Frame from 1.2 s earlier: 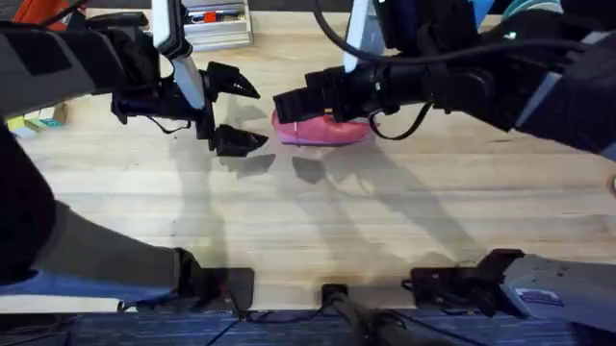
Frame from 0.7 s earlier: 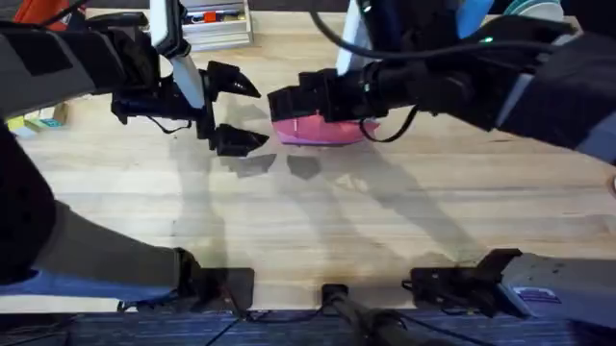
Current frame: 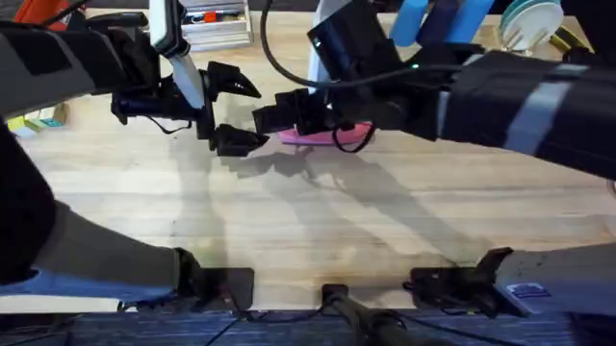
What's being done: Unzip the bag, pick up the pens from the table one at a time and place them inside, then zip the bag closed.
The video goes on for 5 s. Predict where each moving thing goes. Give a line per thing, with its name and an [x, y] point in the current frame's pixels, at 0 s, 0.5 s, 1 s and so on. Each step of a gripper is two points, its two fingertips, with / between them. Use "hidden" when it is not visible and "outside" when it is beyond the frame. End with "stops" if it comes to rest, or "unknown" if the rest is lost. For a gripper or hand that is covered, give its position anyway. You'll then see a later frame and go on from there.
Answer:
robot's left gripper: [261, 96]/[269, 134] [261, 96]/[269, 134] [261, 96]/[269, 134] [261, 96]/[269, 134] [267, 92]/[274, 131] [278, 81]/[285, 122] [290, 99]/[293, 121] [291, 110]/[291, 110] stops
robot's right gripper: [266, 122]/[306, 116] [276, 114]/[300, 112] [291, 113]/[292, 113] [292, 109]/[292, 109] [291, 96]/[291, 96] [291, 96]/[291, 96] [291, 96]/[291, 96] [309, 97]/[309, 97] [358, 86]/[358, 86] [404, 78]/[404, 78] [417, 80]/[424, 81]

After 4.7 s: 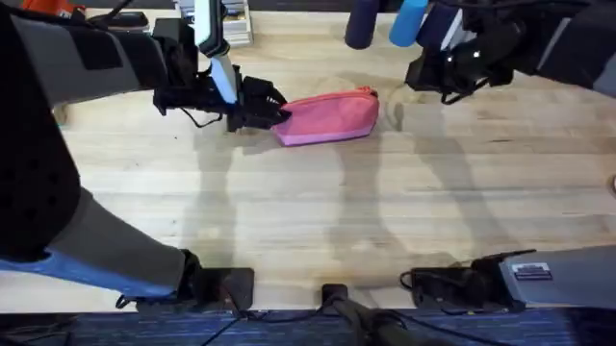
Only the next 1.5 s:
robot's left gripper: [292, 111]/[292, 111] [292, 111]/[292, 111] [290, 95]/[294, 127] [289, 95]/[295, 132]
robot's right gripper: [416, 83]/[416, 83] [393, 67]/[438, 66] [391, 57]/[440, 50] [391, 64]/[440, 56]

